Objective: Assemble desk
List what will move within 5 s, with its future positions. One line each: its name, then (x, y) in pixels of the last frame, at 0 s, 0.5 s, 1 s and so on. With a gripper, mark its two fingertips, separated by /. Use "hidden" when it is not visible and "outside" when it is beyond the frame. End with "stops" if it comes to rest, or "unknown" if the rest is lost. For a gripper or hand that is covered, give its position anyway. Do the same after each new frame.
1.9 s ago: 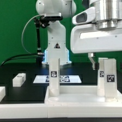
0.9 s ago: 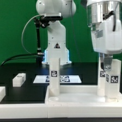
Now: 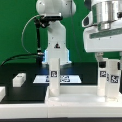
robot gripper: (103, 67)/(120, 69) (99, 69)/(121, 69) (101, 69)/(121, 69) (104, 69)/(117, 70) (108, 70)/(113, 71) (110, 70)/(115, 72) (108, 70)/(121, 72) (106, 69)/(121, 70) (104, 69)/(117, 70) (109, 70)/(113, 71) (111, 69)/(112, 71)

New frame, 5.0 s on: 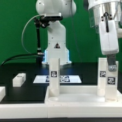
white table leg: (112, 81) (111, 81) (111, 81) (111, 81) (112, 82) (112, 82) (112, 82) (112, 82) (112, 82) (111, 82) (114, 82)
robot gripper: (111, 69)/(112, 71) (106, 69)/(121, 71) (101, 70)/(121, 70) (101, 70)/(119, 70) (106, 70)/(114, 72) (110, 71)/(112, 73) (108, 69)/(120, 71) (100, 71)/(121, 71) (99, 72)/(119, 73) (102, 72)/(113, 74) (111, 73)/(112, 75)

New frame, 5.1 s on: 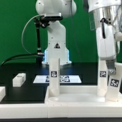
white table leg: (115, 83) (115, 83) (115, 83) (114, 83) (114, 83) (113, 83) (113, 83) (112, 83) (112, 83) (112, 83) (110, 83)
white tabletop: (83, 97) (83, 97) (83, 97) (83, 97) (84, 97) (84, 97) (84, 97) (83, 97) (83, 97) (83, 97) (81, 96)
white table leg: (55, 77) (55, 77) (55, 77) (55, 77) (55, 77) (55, 77) (55, 77) (55, 77) (55, 77) (55, 76) (55, 73)
robot gripper: (113, 73)/(112, 75) (109, 73)/(116, 74) (106, 74)/(119, 74) (104, 74)/(120, 74) (105, 74)/(116, 76) (106, 74)/(115, 76) (106, 73)/(118, 75) (106, 73)/(120, 74) (105, 73)/(121, 74) (105, 74)/(119, 75) (106, 75)/(113, 76)

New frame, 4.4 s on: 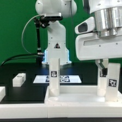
white table leg: (113, 83) (111, 83) (109, 83) (107, 83) (105, 82) stops
white tabletop: (83, 97) (81, 96) (79, 94) (78, 94) (77, 96) stops
white table leg: (55, 77) (55, 74) (56, 71) (56, 70) (55, 75) stops
robot gripper: (105, 74)/(120, 74) (106, 75)/(114, 76) (106, 76)/(108, 77) (106, 74)/(105, 76) (105, 66)/(103, 68) (101, 54)/(98, 56) (78, 48)/(78, 46) (59, 44)/(65, 41) (51, 47)/(62, 44) (35, 53)/(49, 50) (20, 58)/(36, 56)

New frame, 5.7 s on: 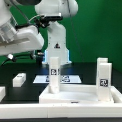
white table leg: (19, 79) (19, 79) (19, 79) (20, 80) (22, 80) (23, 73) (24, 62) (28, 54) (27, 46) (31, 42) (46, 44)
robot gripper: (15, 61)/(32, 59) (7, 71)/(24, 69) (7, 76)/(24, 75) (11, 79)/(23, 78) (15, 81)/(22, 80) (15, 73)/(23, 72) (16, 60)/(25, 59) (19, 49)/(30, 47) (18, 36)/(31, 34) (22, 28)/(36, 26) (37, 29)/(51, 27)

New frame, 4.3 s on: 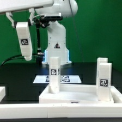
white table leg: (25, 41) (40, 43) (55, 45) (70, 47) (68, 47) (55, 61) (49, 72) (48, 75) (49, 76) (49, 78) (49, 78)
robot gripper: (16, 27)/(30, 26) (31, 29)/(45, 27) (46, 30)/(60, 28) (61, 31)/(75, 29) (60, 31)/(74, 29) (48, 46)/(62, 45) (43, 56)/(56, 55) (42, 58)/(56, 58) (44, 61)/(57, 61) (44, 63)/(59, 63) (43, 63)/(62, 64)

